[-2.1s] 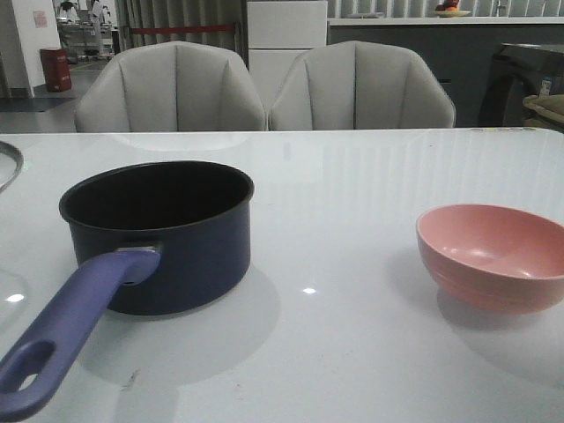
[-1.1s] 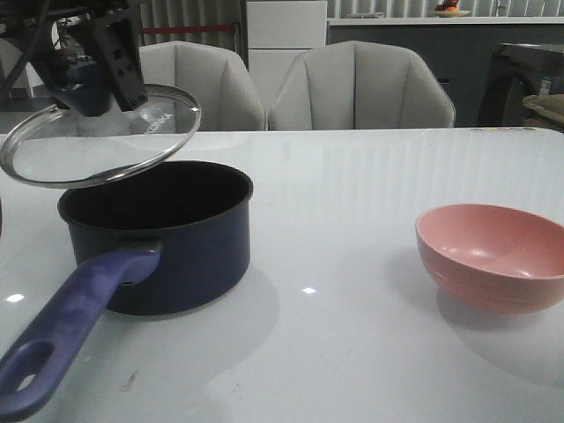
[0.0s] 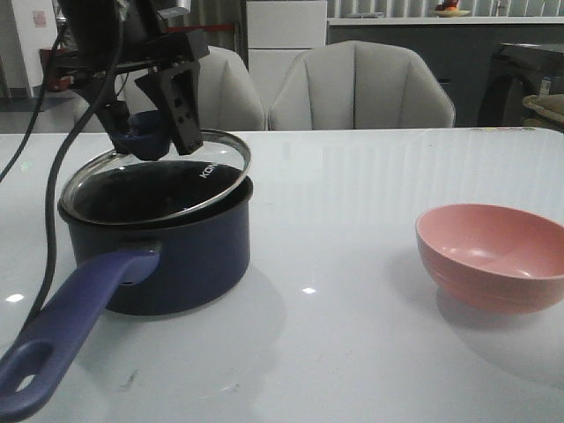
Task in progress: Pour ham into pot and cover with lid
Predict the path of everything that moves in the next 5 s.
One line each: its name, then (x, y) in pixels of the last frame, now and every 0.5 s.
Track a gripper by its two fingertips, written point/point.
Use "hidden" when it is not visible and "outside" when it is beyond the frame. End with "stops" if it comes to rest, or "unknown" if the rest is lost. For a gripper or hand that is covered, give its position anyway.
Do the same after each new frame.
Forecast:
glass lid with blue knob: (155, 172) (155, 172) (155, 172) (153, 172) (148, 172) (146, 176) (143, 182) stops
black robot gripper: (123, 151)/(190, 151) (123, 151)/(190, 151) (123, 151)/(190, 151) (120, 150)/(188, 150) (113, 149)/(182, 149) (113, 152)/(183, 153) (113, 154)/(184, 155) (106, 133)/(185, 134) (52, 65)/(133, 62) outside outside

